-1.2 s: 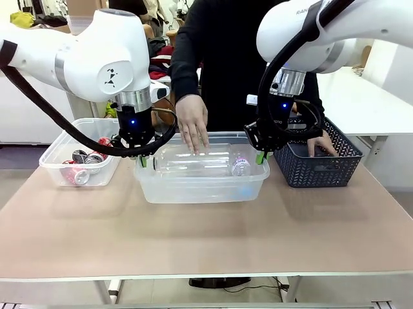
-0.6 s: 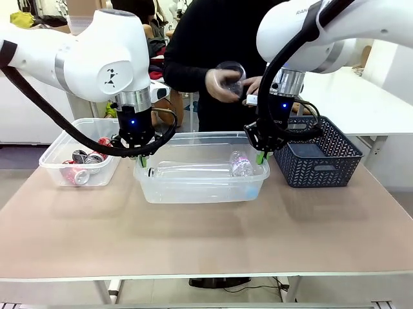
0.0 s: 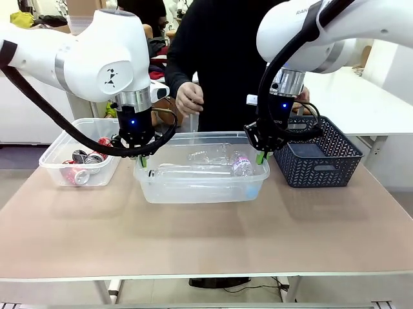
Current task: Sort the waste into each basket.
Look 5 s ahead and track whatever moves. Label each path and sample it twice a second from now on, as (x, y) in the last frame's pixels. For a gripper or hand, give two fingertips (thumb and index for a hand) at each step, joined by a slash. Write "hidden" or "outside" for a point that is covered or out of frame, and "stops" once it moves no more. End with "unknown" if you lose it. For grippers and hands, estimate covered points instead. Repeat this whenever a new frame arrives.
clear plastic bin: (202, 168) (202, 168) (202, 168) (202, 160) (202, 148) (201, 140) (200, 139) (201, 138) (203, 138) (201, 138) (199, 139)
large clear plastic bottle: (192, 177) (192, 176) (192, 176) (193, 168) (194, 154) (194, 146) stops
clear plastic cup: (209, 156) (210, 156) (210, 156) (210, 150) (210, 139) (210, 132) (209, 131) (211, 130) (212, 130) (211, 131) (209, 132)
small bottle with purple label and blue cap: (243, 170) (243, 170) (243, 170) (242, 163) (239, 150) (237, 142) (237, 141) (238, 140) (239, 139) (238, 140) (236, 141)
hand on the left: (203, 102)/(202, 109) (184, 121)/(187, 128) (165, 116)/(171, 130) (155, 113)/(163, 134) (155, 114)/(166, 135) (154, 114)/(167, 136) (154, 113)/(167, 135) (156, 110)/(171, 136) (159, 108)/(172, 134) (157, 108)/(172, 134) (155, 109)/(171, 135)
hand on the right: (299, 98)/(303, 108) outside (250, 116)/(241, 129) (249, 115)/(240, 130) (247, 114)/(240, 131) (246, 114)/(239, 132) (245, 112)/(239, 130) (244, 111)/(239, 129) (244, 109)/(242, 129) (242, 110)/(241, 129) (241, 111)/(239, 130)
robot's left gripper: (143, 165)/(141, 165) (143, 165)/(141, 165) (143, 165)/(141, 165) (142, 157)/(140, 157) (149, 135)/(147, 135) (151, 134)/(149, 134) (152, 133)/(146, 133) (161, 126)/(145, 125) (168, 100)/(140, 100) (165, 120)/(136, 116) (165, 116)/(137, 113)
robot's right gripper: (262, 163)/(259, 163) (262, 163)/(259, 163) (262, 163)/(259, 163) (259, 158)/(256, 158) (252, 137)/(249, 137) (253, 137)/(251, 136) (255, 136)/(248, 135) (262, 128)/(246, 124) (269, 108)/(245, 101) (273, 116)/(247, 109) (272, 111)/(247, 104)

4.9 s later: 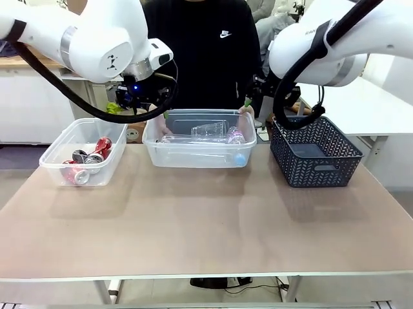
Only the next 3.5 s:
clear plastic bin: (199, 139) (199, 140) (200, 138) (197, 127) (158, 149) (148, 156) stops
large clear plastic bottle: (195, 147) (195, 147) (195, 146) (187, 133) (152, 148) (143, 154) stops
clear plastic cup: (209, 132) (210, 132) (210, 131) (210, 124) (169, 150) (159, 158) stops
small bottle with purple label and blue cap: (236, 141) (237, 142) (237, 140) (221, 138) (162, 169) (148, 178) (148, 181) (148, 182)
hand on the left: (155, 109)/(171, 135) (157, 110)/(172, 135) (158, 109)/(172, 134) (153, 97)/(160, 116) (151, 116)/(158, 127) outside outside outside
hand on the right: (241, 111)/(239, 129) (241, 111)/(239, 130) (241, 110)/(240, 129) (239, 110)/(238, 132) (222, 122)/(218, 135) (227, 131)/(225, 139) (239, 139)/(240, 145) (246, 143)/(249, 148)
robot's left gripper: (165, 116)/(137, 113) (171, 102)/(142, 103) (171, 100)/(143, 102) (173, 99)/(144, 101) (181, 91)/(153, 98) (163, 56)/(154, 84) (86, 68)/(95, 102) (100, 69)/(106, 103)
robot's right gripper: (272, 111)/(247, 104) (269, 108)/(245, 96) (269, 107)/(244, 94) (268, 106)/(244, 92) (262, 107)/(240, 87) (281, 85)/(279, 43) (337, 110)/(343, 68) (331, 109)/(337, 67)

